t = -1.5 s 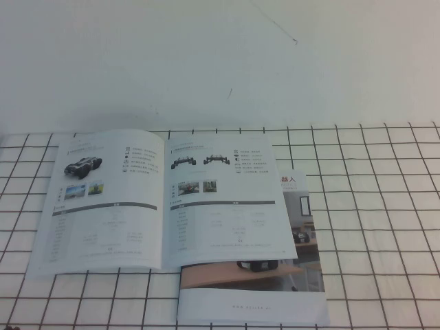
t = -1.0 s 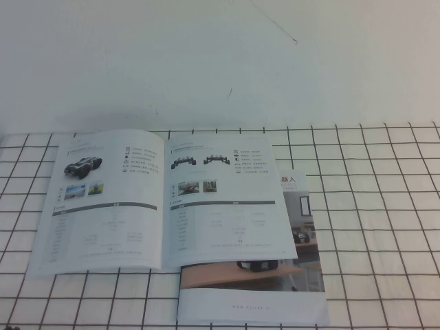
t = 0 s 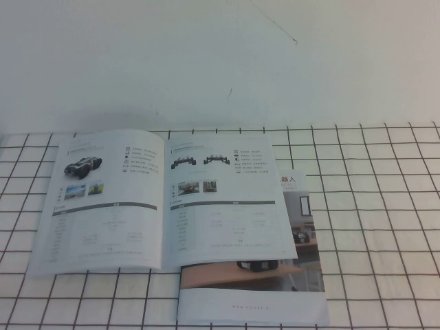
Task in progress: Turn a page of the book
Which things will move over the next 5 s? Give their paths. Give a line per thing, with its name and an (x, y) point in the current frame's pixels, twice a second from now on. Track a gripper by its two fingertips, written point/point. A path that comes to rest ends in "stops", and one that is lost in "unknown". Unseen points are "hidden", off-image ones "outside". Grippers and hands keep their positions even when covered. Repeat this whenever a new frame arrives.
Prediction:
robot's left gripper: outside outside outside outside outside (79, 221)/(79, 221) (144, 196)/(145, 196) (163, 217)/(164, 217) (152, 200)/(152, 200) (129, 217)/(129, 217) (130, 219)/(130, 219)
robot's right gripper: outside outside outside outside outside outside (375, 216)/(378, 216) (311, 206)/(322, 204) (310, 210)/(321, 208) (307, 212)/(317, 210) (294, 210)/(305, 209)

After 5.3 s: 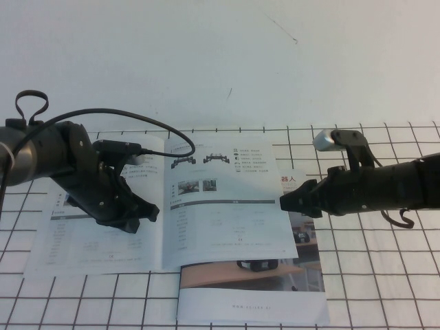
open white booklet: (163, 205) (163, 205) (159, 204) (159, 204) (159, 203) (158, 200) stops
robot's left gripper: (131, 219)/(131, 219) (131, 219)/(131, 219) (131, 219)/(131, 219) (132, 217)/(132, 217) (159, 196)/(159, 196) (165, 210)/(165, 210) stops
robot's right gripper: (285, 202)/(297, 201) (280, 212)/(292, 211) (271, 213)/(283, 211) (270, 212)/(282, 210) (270, 212)/(282, 210) (267, 210)/(279, 208) (270, 212)/(282, 209) (270, 212)/(282, 208) (259, 207)/(270, 203) (262, 216)/(273, 213) (245, 213)/(252, 209)

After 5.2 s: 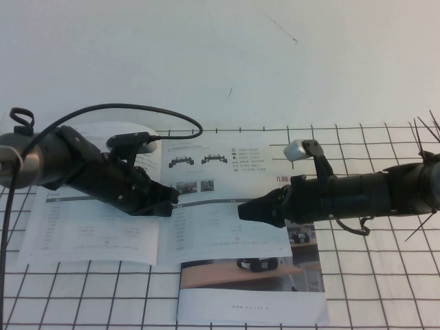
robot's left gripper: (165, 210)/(165, 210) (164, 210)/(164, 210) (164, 210)/(164, 210) (164, 210)/(164, 210) (164, 210)/(164, 210) (164, 210)/(164, 210) (164, 210)/(164, 210) (164, 210)/(164, 210) (164, 208)/(164, 208) (180, 182)/(180, 182) (221, 240)/(221, 240)
robot's right gripper: (243, 209)/(250, 206) (270, 205)/(282, 201) (270, 212)/(281, 208) (258, 207)/(268, 204) (266, 207)/(278, 203) (270, 213)/(282, 209) (263, 207)/(274, 203) (256, 209)/(266, 208) stops

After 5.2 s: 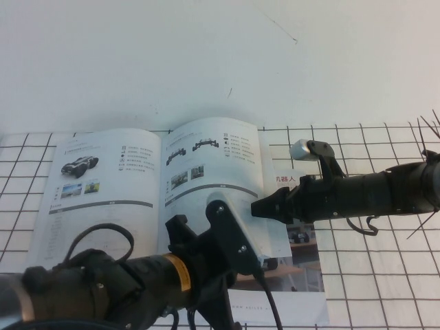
open white booklet: (159, 199) (159, 199) (159, 199) (159, 199) (159, 198) (159, 191) (158, 188) (158, 187) (158, 186) (158, 185) (158, 181)
robot's left gripper: (234, 253)/(234, 253) (220, 243)/(220, 243) (208, 240)/(208, 240) (210, 254)/(210, 255) (212, 241)/(212, 241) (204, 222)/(204, 222) (199, 218)/(199, 218) (198, 214)/(198, 214) (197, 212)/(197, 212) (195, 207)/(195, 207) (153, 194)/(153, 194)
robot's right gripper: (255, 211)/(265, 210) (255, 210)/(265, 209) (255, 210)/(265, 209) (255, 209)/(265, 208) (255, 209)/(265, 208) (254, 209)/(264, 208) (254, 217)/(263, 214) (278, 216)/(288, 208) (270, 204)/(280, 197) (256, 223)/(256, 223) (260, 234)/(260, 234)

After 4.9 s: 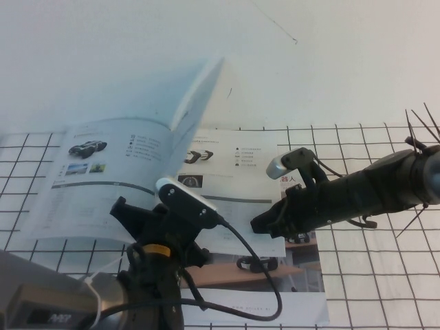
open white booklet: (158, 180) (158, 183) (157, 186) (157, 186) (157, 186) (157, 187) (157, 187) (158, 187) (161, 195) (164, 199) (176, 203)
robot's left gripper: (169, 196)/(169, 196) (114, 233)/(114, 233) (109, 241)/(109, 241) (112, 226)/(113, 226) (109, 200)/(109, 200) (85, 145)/(85, 145) (91, 144)/(91, 144) (108, 128)/(108, 128) (120, 158)/(120, 158) (110, 184)/(110, 184) (126, 178)/(126, 178)
robot's right gripper: (259, 234)/(260, 234) (259, 237)/(259, 237) (254, 232)/(254, 232) (207, 150)/(207, 150) (170, 176)/(170, 176) (124, 230)/(124, 230) (131, 257)/(131, 257) (132, 265)/(132, 265) (134, 263)/(134, 263) (162, 194)/(162, 194) (224, 133)/(224, 133)

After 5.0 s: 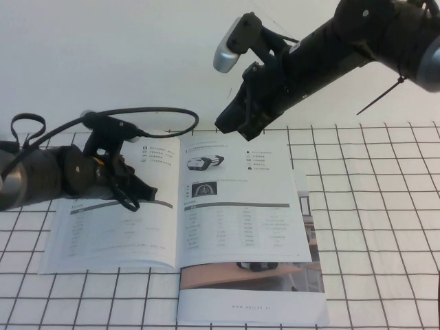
robot's left gripper: (126, 175)/(126, 175) (94, 106)/(94, 106) (56, 167)/(56, 167) outside (4, 284)/(4, 284) (11, 302)/(11, 302) outside outside stops
robot's right gripper: (227, 131)/(227, 131) (266, 96)/(266, 96) (345, 117)/(345, 117) outside outside outside outside outside outside outside outside

